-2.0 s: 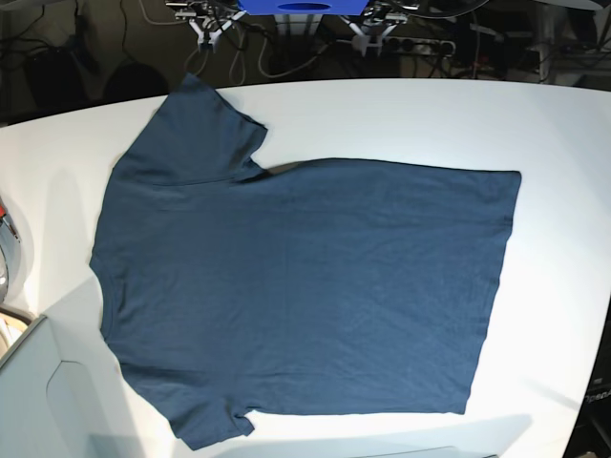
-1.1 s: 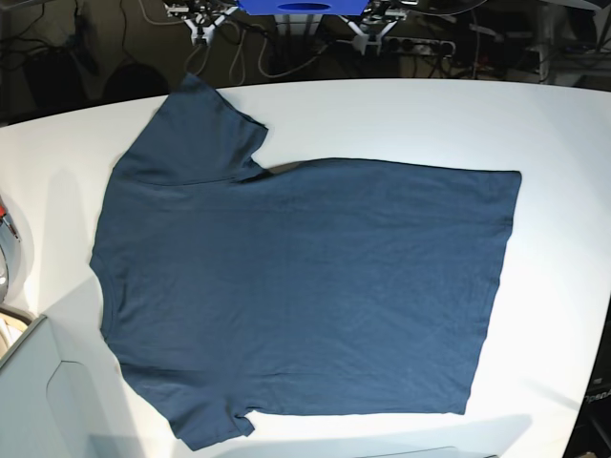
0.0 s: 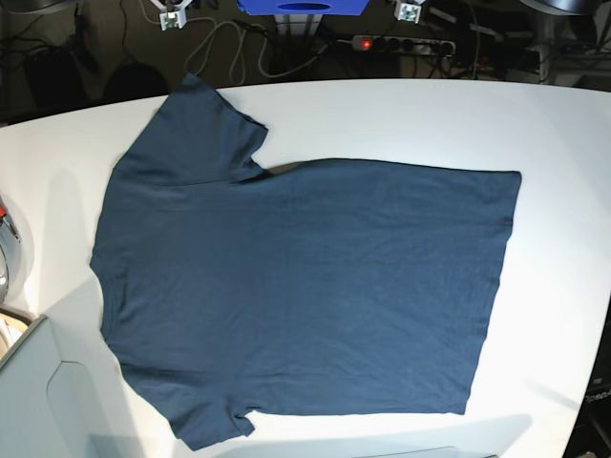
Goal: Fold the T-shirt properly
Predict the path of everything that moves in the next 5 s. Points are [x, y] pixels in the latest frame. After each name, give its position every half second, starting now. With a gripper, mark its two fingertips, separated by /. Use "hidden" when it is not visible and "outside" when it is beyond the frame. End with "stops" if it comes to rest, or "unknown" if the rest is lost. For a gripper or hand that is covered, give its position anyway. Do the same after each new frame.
dark blue T-shirt: [289, 274] [289, 274] [289, 274] [289, 274] [289, 274] [289, 274] [289, 274] [289, 274] [290, 273] [290, 271] [289, 261]
robot's left gripper: [402, 2]/[402, 2] [433, 35]/[433, 35] [492, 107]/[470, 104] [535, 162]/[517, 167] [536, 167]/[519, 174] [532, 175]/[518, 181] [526, 182]/[524, 183] [525, 175]/[524, 176] [525, 172]/[524, 172] [525, 166]/[524, 166] [519, 147]/[518, 148]
robot's right gripper: [183, 14]/[182, 15] [138, 59]/[137, 59] [150, 101]/[119, 106] [159, 109]/[125, 115] [158, 108]/[125, 114] [158, 106]/[124, 112] [158, 102]/[125, 109] [158, 112]/[126, 117] [160, 122]/[129, 126] [157, 131]/[145, 133] [126, 142]/[125, 143]

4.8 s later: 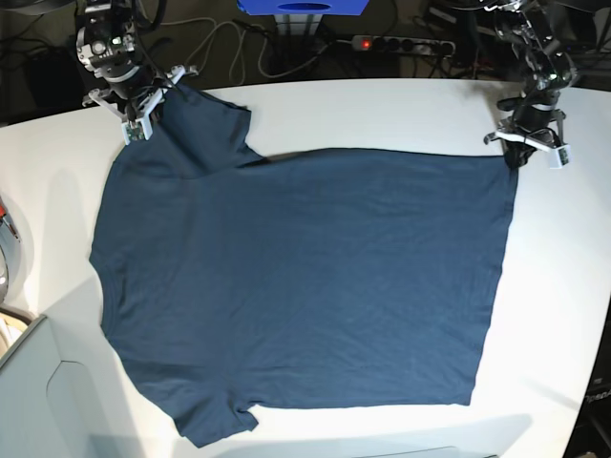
dark blue T-shirt: [290, 267] [287, 253] [289, 266] [291, 278] [294, 286] [294, 288] stops
robot's left gripper: [523, 160]/[522, 160] [519, 128]/[518, 128] [526, 112]/[524, 113] [539, 190]/[538, 191] [537, 217]/[535, 218] [533, 228]/[532, 229] [532, 231]/[531, 232] [520, 241]/[519, 241] [539, 227]/[518, 236] [521, 199]/[503, 209] [510, 203]/[509, 204]
robot's right gripper: [146, 125]/[145, 125] [113, 130]/[112, 131] [110, 128]/[109, 129] [111, 229]/[110, 229] [136, 278]/[135, 279] [134, 283]/[133, 283] [122, 294]/[121, 294] [140, 284]/[129, 287] [135, 275]/[104, 283] [128, 261]/[97, 269] [100, 245]/[71, 252]

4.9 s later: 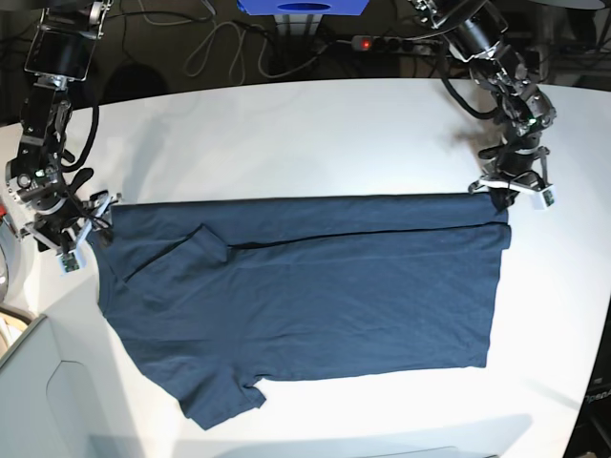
dark blue T-shirt: [293, 292] [292, 289] [290, 286] [292, 294] [291, 311] [283, 293] [280, 248] [276, 220] [276, 206] stops
robot's left gripper: [510, 203]/[509, 204] [510, 203]/[509, 204] [510, 199]/[509, 200] [529, 236]/[527, 236] [526, 247]/[524, 248] [531, 215]/[529, 216] [501, 150]/[499, 150] [501, 115]/[500, 115] [501, 96]/[499, 96] [541, 115]/[523, 120] [554, 239]/[532, 246]
robot's right gripper: [99, 251]/[69, 258] [102, 235]/[75, 240] [92, 237]/[89, 237] [83, 268]/[80, 269] [86, 294]/[83, 295] [72, 262]/[69, 263] [86, 191]/[83, 192] [72, 160]/[69, 161] [73, 150]/[70, 151] [53, 177]/[25, 187] [94, 261]/[65, 272]

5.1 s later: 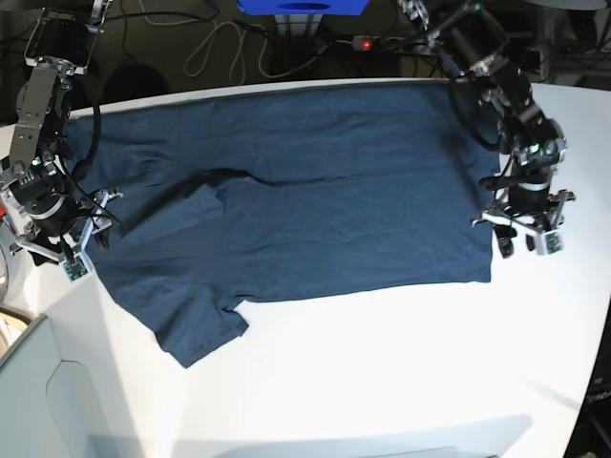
dark blue T-shirt: [274, 203] [274, 203] [274, 203] [274, 203] [274, 203] [274, 203] [274, 202] [273, 200] [272, 191] [273, 173] [269, 170]
robot's left gripper: [540, 247]/[518, 254] [513, 280]/[495, 287] [492, 286]/[481, 289] [487, 282]/[485, 283] [487, 278]/[486, 278] [487, 278]/[486, 278] [487, 278]/[486, 279] [497, 281]/[496, 281] [500, 270]/[499, 270] [516, 248]/[515, 249] [509, 222]/[507, 223]
robot's right gripper: [94, 257]/[64, 269] [94, 247]/[65, 258] [92, 261]/[63, 272] [139, 335]/[113, 342] [141, 344]/[117, 343] [138, 317]/[114, 315] [143, 316]/[142, 316] [126, 306]/[125, 307] [133, 288]/[132, 288] [114, 268]/[113, 268] [117, 249]/[116, 249]

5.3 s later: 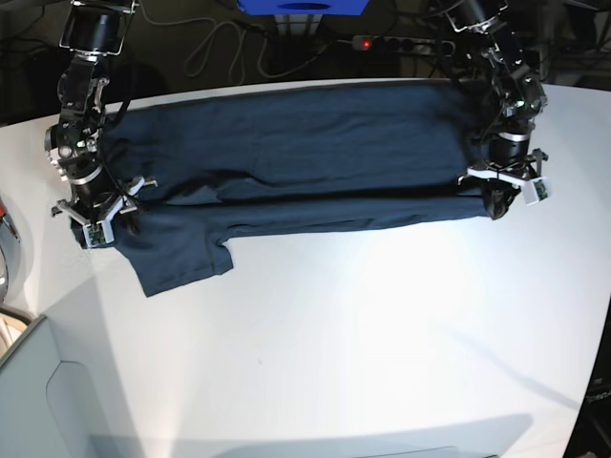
robot's left gripper: [507, 216]/[505, 217] [506, 217]/[505, 217] [505, 214]/[504, 214] [505, 213]/[504, 213] [506, 213]/[505, 213] [512, 214]/[511, 214] [505, 210]/[503, 210] [511, 219]/[510, 220] [507, 199]/[505, 200] [506, 191]/[503, 192] [517, 180]/[496, 186]
robot's right gripper: [125, 241]/[102, 245] [156, 288]/[124, 300] [161, 285]/[132, 293] [146, 285]/[144, 285] [129, 257]/[127, 257] [125, 201]/[123, 202] [110, 179]/[109, 180] [105, 175]/[103, 176] stops

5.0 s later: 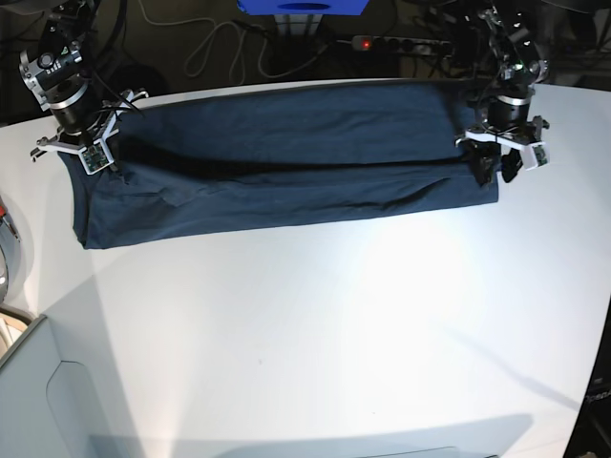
dark blue T-shirt: [273, 158] [273, 158] [273, 158] [274, 157] [279, 156] [280, 156] [280, 156] [280, 156] [280, 156] [268, 157] [252, 158]
robot's left gripper: [517, 180]/[496, 186] [524, 185]/[504, 192] [501, 181]/[481, 187] [499, 149]/[478, 152] [504, 156]/[483, 160] [520, 159]/[498, 164] [540, 156]/[513, 162] [527, 136]/[496, 145] [506, 138]/[504, 139] [498, 160]/[496, 161] [365, 182]/[363, 182]
robot's right gripper: [104, 177]/[103, 177] [104, 177]/[103, 177] [104, 177]/[103, 177] [104, 177]/[103, 178] [102, 163]/[101, 164] [140, 143]/[110, 160] [113, 158]/[80, 172] [136, 159]/[106, 170] stops

